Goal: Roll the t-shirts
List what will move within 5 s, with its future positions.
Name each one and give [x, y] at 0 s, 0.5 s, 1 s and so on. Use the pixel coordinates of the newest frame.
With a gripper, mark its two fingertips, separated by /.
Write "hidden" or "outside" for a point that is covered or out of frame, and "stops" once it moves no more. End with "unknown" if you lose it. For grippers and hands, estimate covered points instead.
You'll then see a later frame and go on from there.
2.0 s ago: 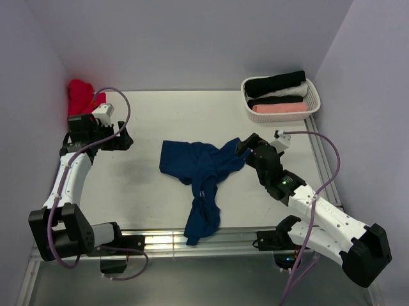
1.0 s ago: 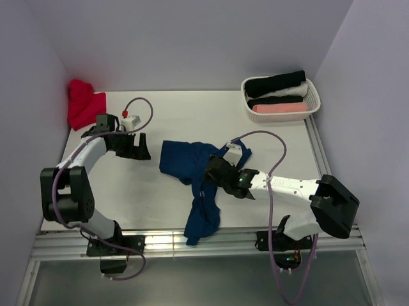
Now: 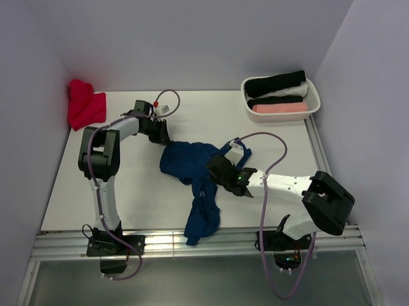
blue t-shirt with cartoon print: [202, 179] [201, 175] [198, 163] [204, 161] [204, 162] [204, 163] [204, 163] [204, 162] [204, 162] [203, 162] [201, 162]
robot's left gripper: [171, 144]/[171, 144] [160, 134]/[160, 134] [124, 99]/[124, 99] [141, 104]/[142, 104] [122, 114]/[135, 114] [140, 156]/[149, 159] [154, 165]/[161, 169] [156, 168]/[157, 168] [149, 162]/[149, 162] [131, 164]/[131, 164] [121, 163]/[121, 163]
robot's right gripper: [212, 172]/[213, 173] [230, 160]/[230, 160] [262, 144]/[262, 144] [269, 136]/[269, 136] [269, 127]/[280, 135] [252, 140]/[263, 147] [243, 153]/[253, 159] [246, 160]/[256, 166] [244, 178]/[255, 184] [246, 188]/[257, 194] [240, 198]/[251, 203]

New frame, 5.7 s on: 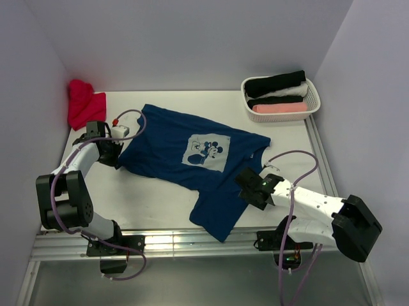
blue t-shirt with cartoon print: [198, 162] [198, 162] [197, 156] [197, 151] stops
robot's left gripper: [117, 164]/[117, 164] [117, 164]/[117, 164] [113, 160]/[113, 160] [121, 165]/[121, 165] [123, 159]/[128, 160] [119, 156]/[124, 158] [120, 162]/[127, 163] [125, 163]/[125, 163] [123, 160]/[123, 160] [119, 158]/[119, 158] [114, 158]/[114, 158]
robot's right gripper: [245, 197]/[256, 203] [246, 197]/[247, 197] [254, 177]/[254, 177] [260, 179]/[260, 179] [259, 172]/[259, 172] [257, 170]/[257, 170] [256, 169]/[256, 169] [256, 169]/[256, 169] [257, 170]/[257, 170] [260, 171]/[260, 171] [266, 161]/[266, 161]

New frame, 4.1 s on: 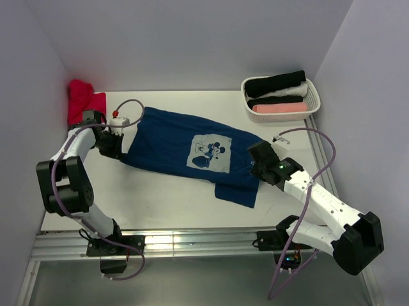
blue t-shirt with cartoon print: [196, 152] [197, 152] [195, 152] [188, 146] [180, 130] [182, 128] [184, 125] [184, 127] [185, 133] stops
robot's left gripper: [122, 158]/[122, 158] [119, 159]/[119, 159] [113, 156]/[113, 156] [101, 121]/[101, 121] [106, 74]/[106, 74] [61, 24]/[61, 24] [97, 122]/[97, 122] [106, 164]/[106, 164] [106, 165]/[106, 165] stops
robot's right gripper: [258, 171]/[258, 171] [261, 172]/[261, 172] [267, 151]/[267, 151] [266, 113]/[266, 113] [220, 51]/[220, 51] [241, 12]/[241, 12] [237, 101]/[237, 101] [240, 152]/[240, 152] [241, 161]/[250, 163] [234, 188]/[242, 191] [233, 194]/[233, 194]

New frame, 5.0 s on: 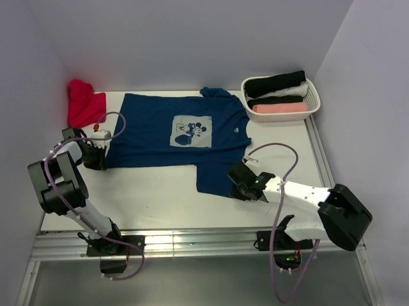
blue t-shirt with cartoon print: [185, 135] [186, 141] [187, 146] [187, 143] [187, 139] [187, 134] [187, 132] stops
robot's left gripper: [106, 168]/[106, 168] [105, 175]/[105, 175] [103, 178]/[103, 178] [105, 168]/[105, 168] [111, 157]/[111, 157] [115, 146]/[115, 146] [114, 139]/[114, 139] [115, 138]/[115, 138] [115, 138]/[115, 138] [117, 135]/[117, 135] [118, 133]/[118, 133]
robot's right gripper: [233, 194]/[233, 194] [233, 205]/[233, 205] [231, 219]/[231, 219] [238, 190]/[238, 190] [242, 156]/[242, 156] [236, 138]/[236, 138] [237, 131]/[237, 131] [241, 130]/[241, 130] [244, 128]/[244, 128] stops

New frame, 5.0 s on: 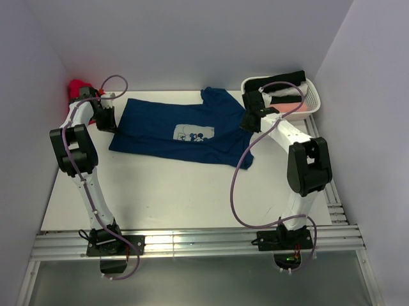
robot's left gripper: [118, 132]/[118, 132] [113, 130]/[121, 129] [113, 136]/[121, 135] [114, 143]/[121, 143] stops
robot's right gripper: [247, 128]/[247, 128] [245, 129]/[245, 129] [244, 128]/[244, 128] [243, 126]/[249, 128] [232, 136]/[237, 138] [226, 141]/[231, 143] [225, 146]/[230, 148] [226, 148]/[227, 148] [223, 131]/[223, 131] [218, 124]/[218, 124] [216, 120]/[216, 120]

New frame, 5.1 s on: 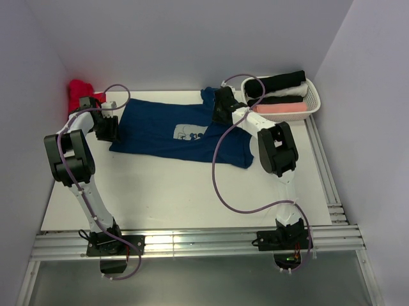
robot's left gripper: [114, 141]/[120, 140] [115, 140]/[121, 140] [114, 141]/[122, 141] [106, 138]/[118, 139] [104, 149]/[116, 148] [107, 154]/[118, 153] [106, 153]/[118, 152] [105, 151]/[115, 148] [108, 148]/[115, 145] [111, 146]/[114, 146] [117, 146]/[117, 146]
robot's right gripper: [216, 119]/[216, 119] [213, 120]/[215, 120] [218, 122]/[224, 123] [239, 156]/[246, 158] [240, 162]/[242, 163] [247, 160]/[248, 160] [244, 162]/[250, 163] [245, 162]/[255, 167] [242, 166]/[253, 173] [240, 163]/[251, 171] [238, 159]/[248, 167]

